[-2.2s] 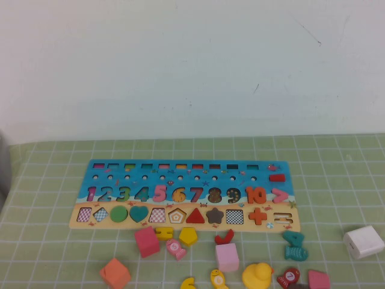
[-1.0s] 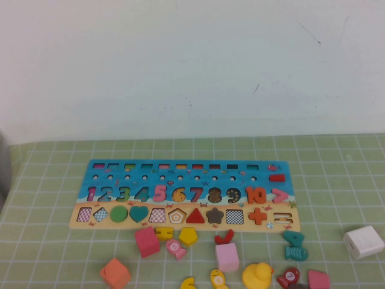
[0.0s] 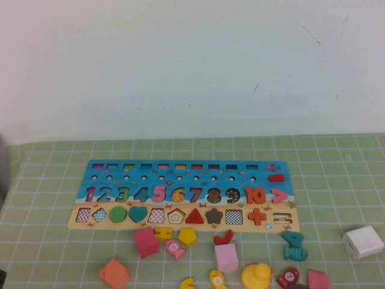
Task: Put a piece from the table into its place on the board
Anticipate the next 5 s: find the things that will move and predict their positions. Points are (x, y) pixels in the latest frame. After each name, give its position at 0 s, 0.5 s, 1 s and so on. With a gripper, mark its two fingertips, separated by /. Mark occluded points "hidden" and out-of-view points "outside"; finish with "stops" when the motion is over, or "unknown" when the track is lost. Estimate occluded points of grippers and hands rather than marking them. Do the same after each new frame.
yellow number 6 piece: (188, 286) (188, 286) (188, 286) (188, 286) (188, 286) (188, 286) hidden hidden hidden (188, 198) (171, 183)
robot's left gripper: outside (66, 233)/(66, 233) (96, 247)/(96, 247) (156, 279)/(156, 279) (176, 284)/outside (181, 283)/outside outside outside outside (181, 195)/(195, 202) (165, 181)/(179, 186)

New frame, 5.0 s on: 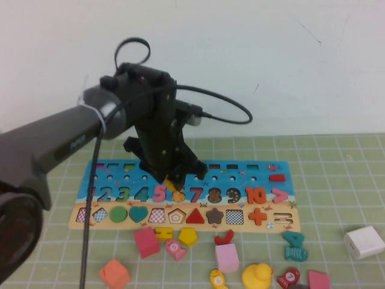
yellow number 6 piece: (171, 183) (174, 188) (177, 194) (177, 194) (178, 195) (176, 195) stops
robot's left gripper: (165, 181)/(179, 186) (173, 186)/(186, 191) (171, 192)/(183, 197) (172, 193)/(184, 199) (175, 194)/(186, 199) (169, 194)/(181, 199) (167, 190)/(186, 199) (173, 182)/(185, 187) (172, 185)/(172, 186) (164, 193)/(164, 193) (166, 196)/(166, 196)

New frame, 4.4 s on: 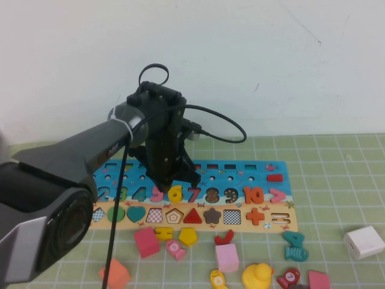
robot's left gripper: (164, 189)/(165, 189) (165, 197)/(165, 197) (167, 191)/(167, 191) (162, 192)/(162, 192) (164, 195)/(164, 195) (161, 187)/(161, 187) (186, 183)/(186, 183) (188, 188)/(188, 188) (190, 189)/(190, 189) (184, 191)/(184, 191) (196, 171)/(196, 171)

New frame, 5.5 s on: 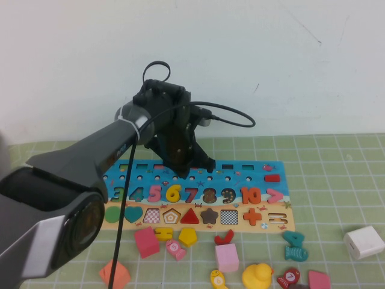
robot's left gripper: (184, 175)/(184, 175) (183, 183)/(183, 183) (171, 181)/(171, 181) (173, 117)/(173, 117) (128, 127)/(128, 127) (5, 204)/(5, 204) outside outside outside outside outside

